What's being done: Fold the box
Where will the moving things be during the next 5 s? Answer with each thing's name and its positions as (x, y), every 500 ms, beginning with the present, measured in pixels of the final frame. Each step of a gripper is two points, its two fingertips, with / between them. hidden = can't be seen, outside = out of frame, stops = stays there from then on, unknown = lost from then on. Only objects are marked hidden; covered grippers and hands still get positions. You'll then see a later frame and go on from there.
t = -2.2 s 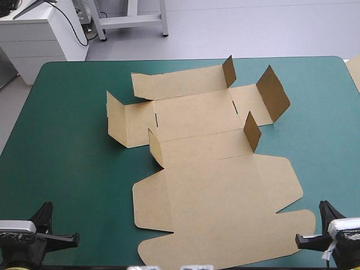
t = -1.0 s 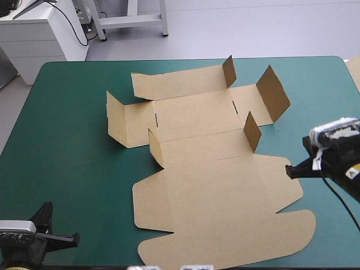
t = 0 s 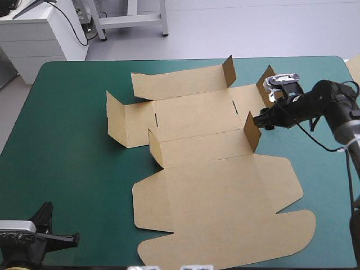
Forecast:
brown cardboard box: (210, 165) (210, 165) (210, 165) (207, 169) (200, 173) (189, 167) (186, 166) stops
left gripper: (46, 202)/(51, 202) (46, 202)/(51, 202) (46, 202)/(51, 202) (46, 202)/(51, 202) (46, 202)/(51, 202) (46, 202)/(51, 202) (46, 202)/(51, 202) (49, 202)/(54, 202) (56, 193)/(60, 195) (64, 182)/(67, 185) (71, 173)/(73, 176)
right gripper: (262, 127)/(268, 124) (255, 132)/(263, 129) (249, 136)/(258, 134) (239, 131)/(242, 130) (212, 124)/(214, 122) (191, 121)/(192, 117) (184, 122)/(185, 117) (191, 101)/(195, 94) (225, 116)/(230, 109) (266, 145)/(271, 141) (306, 172)/(311, 170)

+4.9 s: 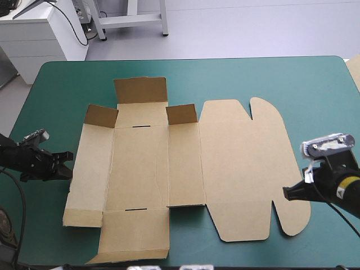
brown cardboard box: (186, 167) (186, 167) (186, 167) (188, 166) (192, 165) (201, 170) (199, 177) (197, 172) (199, 173) (202, 176) (200, 181)
left gripper: (71, 172)/(73, 177) (69, 179)/(79, 173) (72, 181)/(97, 173) (86, 180)/(111, 175) (100, 176)/(104, 175) (114, 147)/(117, 149) (132, 126)/(135, 128) (137, 80)/(141, 80) (151, 82)/(157, 81) (168, 99)/(174, 99) (167, 105)/(173, 106)
right gripper: (303, 170)/(308, 168) (322, 182)/(327, 180) (326, 184)/(332, 183) (330, 186)/(335, 184) (330, 187)/(335, 186) (330, 187)/(335, 186) (330, 189)/(335, 187) (325, 191)/(330, 189) (325, 190)/(330, 188) (323, 184)/(328, 182) (295, 150)/(300, 148)

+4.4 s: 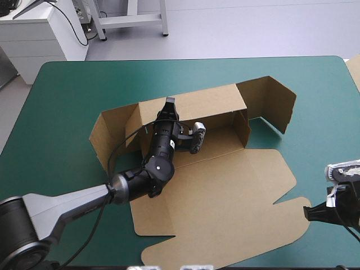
brown cardboard box: (202, 175) (201, 180) (199, 184) (199, 184) (199, 185) (199, 185) (199, 185) (199, 185) (199, 185) stops
left gripper: (168, 98)/(174, 98) (167, 104)/(174, 106) (166, 109)/(173, 111) (166, 108)/(173, 109) (166, 106)/(173, 107) (165, 105)/(173, 106) (165, 105)/(173, 106) (165, 105)/(173, 106) (165, 104)/(172, 105) (166, 105)/(173, 106) (167, 107)/(174, 108)
right gripper: (327, 188)/(332, 187) (299, 155)/(304, 152) (274, 127)/(279, 124) (268, 127)/(272, 124) (262, 128)/(265, 124) (257, 131)/(258, 127) (251, 146)/(252, 141) (243, 151)/(243, 146) (233, 147)/(233, 143) (229, 140)/(234, 133) (231, 135)/(241, 126)

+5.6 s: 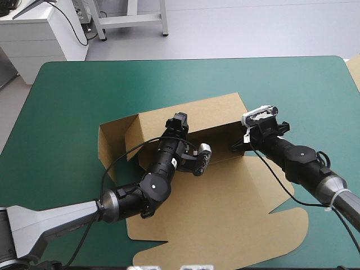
brown cardboard box: (205, 181) (206, 174) (206, 173) (205, 172) (204, 171) (201, 170) (205, 169) (199, 171) (198, 187) stops
left gripper: (176, 114)/(186, 114) (186, 126)/(194, 127) (143, 129)/(150, 130) (99, 132)/(105, 134) (61, 136)/(66, 138) (52, 145)/(58, 147) (53, 142)/(59, 143) (48, 136)/(54, 137) (54, 135)/(59, 136) (55, 136)/(60, 137) (57, 137)/(63, 138)
right gripper: (235, 128)/(242, 123) (231, 115)/(237, 110) (230, 114)/(236, 109) (230, 113)/(235, 109) (229, 112)/(234, 108) (230, 108)/(236, 104) (241, 104)/(247, 102) (250, 109)/(256, 108) (247, 131)/(253, 131) (243, 130)/(251, 129) (230, 120)/(250, 118)

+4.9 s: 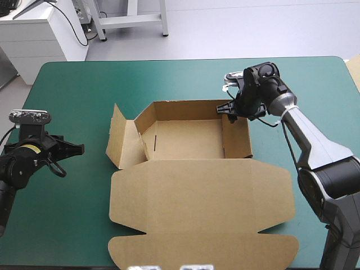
brown cardboard box: (200, 188) (200, 188) (200, 188) (199, 188) (199, 187) (199, 185) (199, 184) (199, 184) (199, 185) (198, 185) (199, 170)
left gripper: (57, 137)/(62, 138) (57, 136)/(63, 137) (57, 136)/(63, 137) (58, 135)/(64, 136) (60, 136)/(66, 137) (62, 136)/(67, 137) (63, 136)/(68, 138) (63, 137)/(69, 138) (64, 137)/(70, 139) (67, 138)/(72, 140) (72, 139)/(77, 141)
right gripper: (231, 122)/(249, 120) (229, 122)/(255, 121) (233, 138)/(258, 137) (234, 143)/(255, 142) (238, 145)/(250, 144) (238, 141)/(247, 140) (236, 138)/(250, 137) (231, 138)/(257, 136) (230, 139)/(259, 137) (239, 144)/(247, 142) (246, 125)/(252, 124)

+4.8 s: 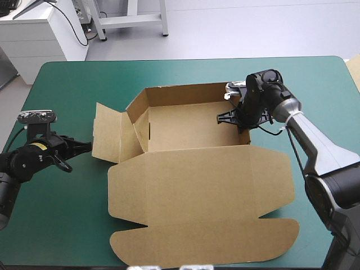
brown cardboard box: (196, 178) (202, 161) (212, 151) (216, 154) (221, 155) (223, 150) (223, 147) (220, 145) (225, 149) (227, 145) (217, 148)
left gripper: (68, 138)/(73, 140) (77, 139)/(81, 141) (95, 130)/(97, 134) (123, 123)/(124, 128) (140, 117)/(140, 122) (144, 114)/(145, 119) (147, 110)/(148, 116) (147, 98)/(148, 104) (157, 105)/(158, 111) (166, 102)/(168, 107) (156, 102)/(163, 105)
right gripper: (240, 133)/(246, 132) (253, 117)/(259, 116) (278, 110)/(284, 109) (272, 111)/(278, 110) (270, 111)/(276, 110) (270, 108)/(276, 107) (270, 107)/(277, 105) (266, 105)/(272, 104) (255, 96)/(261, 94) (253, 90)/(259, 89) (252, 98)/(258, 97)

